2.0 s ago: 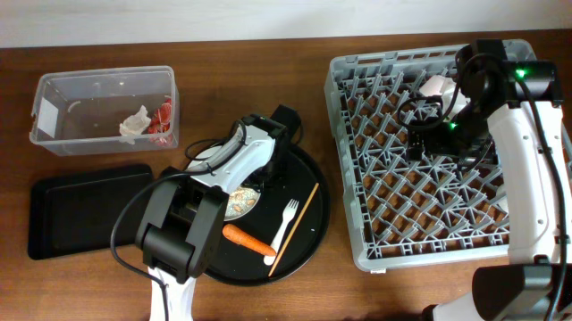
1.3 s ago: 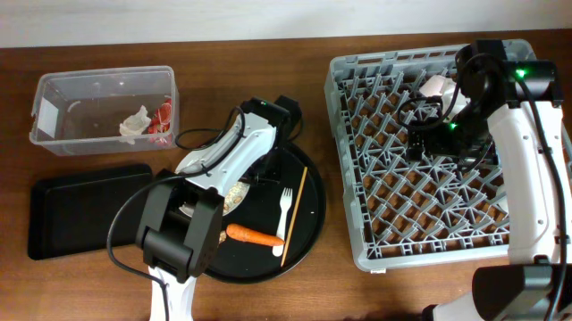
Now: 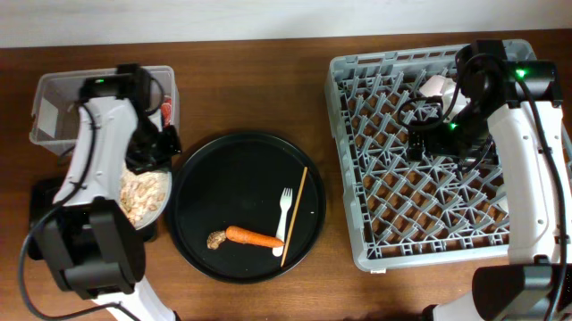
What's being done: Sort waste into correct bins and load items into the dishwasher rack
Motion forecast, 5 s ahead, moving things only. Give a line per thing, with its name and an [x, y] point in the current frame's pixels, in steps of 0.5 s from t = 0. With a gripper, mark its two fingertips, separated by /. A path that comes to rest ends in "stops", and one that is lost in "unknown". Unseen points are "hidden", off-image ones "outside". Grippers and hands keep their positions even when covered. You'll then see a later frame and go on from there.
pale grey plate: [130, 192] [125, 198] [110, 188] [100, 174] [100, 171] [96, 171] [189, 160] [248, 176] [258, 186] stops
rice and food scraps: [134, 196] [120, 209] [109, 212] stops
robot's left gripper: [172, 171]/[172, 171] [155, 170]/[155, 170] [117, 162]/[117, 162] [90, 152]/[90, 152] [92, 155]/[92, 155] [87, 154]/[87, 154] [194, 152]/[194, 152] [279, 172]/[279, 172] [271, 188]/[290, 192] [134, 163]/[173, 150] [104, 173]/[146, 152]
robot's right gripper: [409, 159]/[458, 164] [409, 160]/[458, 165] [409, 161]/[458, 166] [409, 161]/[458, 166] [409, 162]/[458, 167] [410, 162]/[460, 167] [410, 163]/[460, 167] [411, 163]/[461, 167] [411, 163]/[461, 168] [361, 144]/[405, 141] [287, 172]/[320, 162]

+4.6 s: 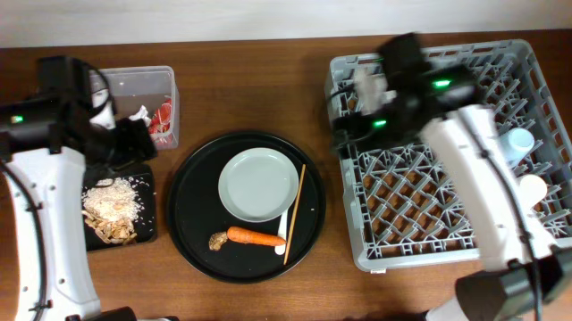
pale grey plate: [258, 185] [258, 185] hidden hidden hidden hidden hidden [380, 110] stops
orange carrot: [256, 237] [256, 237] [256, 243] [256, 253] [256, 263] stops
robot's left gripper: [116, 168]/[157, 150] [104, 173]/[146, 152] [104, 173]/[146, 152] [104, 173]/[146, 152] [104, 173]/[146, 152] [104, 174]/[146, 153] [104, 174]/[146, 152] [105, 173]/[147, 152] [145, 177]/[188, 164] [136, 180]/[180, 167] [129, 181]/[173, 167]
robot's right gripper: [332, 148]/[374, 139] [284, 176]/[313, 166] [290, 184]/[299, 181] [298, 170]/[298, 170] [439, 79]/[440, 79] [451, 92]/[452, 92] [383, 106]/[399, 106] [405, 109]/[457, 117] [384, 155]/[433, 162] [264, 201]/[306, 192] [261, 204]/[298, 198]

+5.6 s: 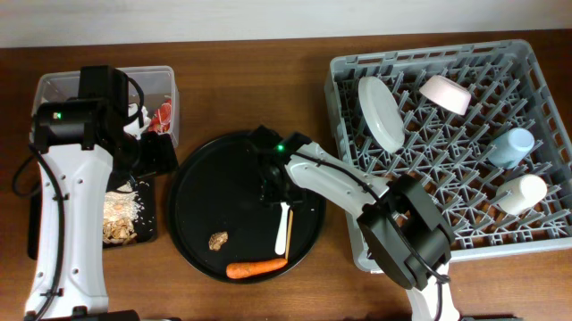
white plastic fork: [283, 220] [283, 220] [283, 216] [285, 207] [288, 208] [312, 199] [364, 178] [364, 184] stops
wooden chopstick: [291, 212] [290, 210] [286, 210] [283, 210] [279, 210] [277, 210] [277, 210] [277, 210] [277, 210] [280, 209] [318, 187]
robot's right gripper: [272, 202]/[304, 199] [262, 205]/[293, 200] [273, 208]/[284, 206] [280, 207]/[289, 206] [285, 207]/[288, 207] [306, 198]/[307, 198] [368, 179]/[368, 179] [352, 162]/[371, 160] [275, 195]/[294, 190] [271, 209]/[282, 207] [290, 196]/[290, 196]

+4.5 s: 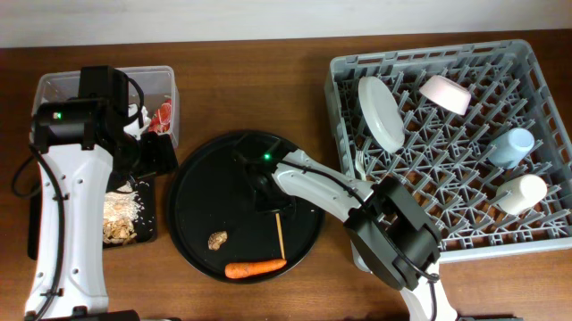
small brown food lump: [217, 240] [217, 240] [216, 240] [216, 241] [216, 241] [216, 241] [216, 241] [217, 241] [220, 235] [222, 228] [222, 227]
wooden chopstick: [277, 210] [315, 189] [315, 188] [264, 220] [265, 226] [265, 226] [265, 226] [262, 227] [268, 212] [279, 190] [336, 157]
round black tray: [247, 207] [247, 207] [247, 207] [247, 207] [247, 207] [247, 207] [247, 207] [247, 205] [251, 202] [256, 198] [256, 198]
robot's right gripper: [270, 210]/[283, 206] [287, 201]/[287, 201] [360, 158]/[360, 158] [371, 166]/[371, 166] [285, 202]/[304, 176] [267, 245]/[275, 215] [269, 238]/[276, 211] [272, 230]/[274, 223] [277, 223]/[277, 223] [286, 197]/[286, 197] [354, 165]/[354, 165]

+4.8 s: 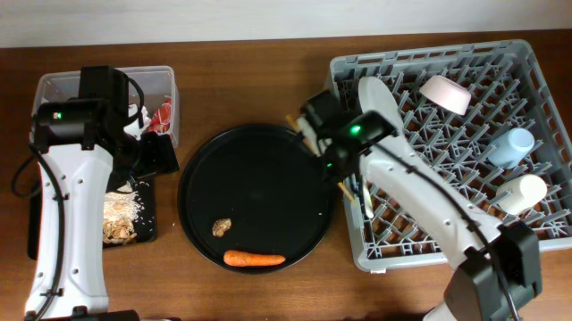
small brown food lump: [222, 227] [222, 227] [222, 227] [221, 228] [221, 228] [221, 228] [214, 220] [150, 205] [130, 212] stops
wooden chopstick: [320, 158] [368, 155] [362, 169] stops
robot's left gripper: [129, 182]/[172, 167] [129, 183]/[172, 168] [128, 184]/[174, 169] [147, 191]/[194, 178] [198, 229]/[240, 225] [207, 226]/[241, 223] [216, 227]/[221, 226] [138, 196]/[141, 193] [119, 207]/[136, 193] [184, 206]/[207, 194] [259, 263]/[292, 232]
robot's right gripper: [328, 170]/[328, 170] [373, 164]/[374, 164] [365, 168]/[373, 165] [397, 174]/[444, 172] [408, 175]/[455, 178] stops

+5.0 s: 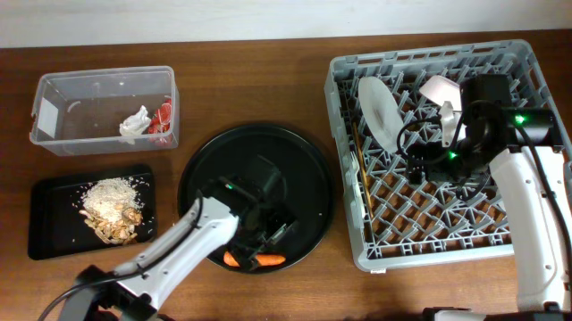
orange carrot: [253, 259] [255, 251] [254, 245] [222, 228] [152, 210] [110, 223] [109, 230] hidden hidden [107, 231] [107, 231]
robot's left gripper: [259, 263]/[292, 232] [249, 269]/[275, 233] [243, 250]/[252, 237] [226, 233]/[233, 224] [130, 215]/[133, 204] [99, 234]/[100, 223] [93, 237]/[103, 199] [166, 189]/[210, 180] [145, 210]/[195, 206] [134, 226]/[187, 222] [134, 226]/[187, 222]
robot's right gripper: [407, 175]/[455, 177] [407, 176]/[455, 178] [407, 176]/[455, 178] [407, 176]/[455, 178] [407, 176]/[455, 178] [407, 176]/[455, 178] [407, 176]/[455, 178] [396, 168]/[441, 169] [408, 191]/[456, 188] [419, 208]/[472, 205] [415, 218]/[470, 208]

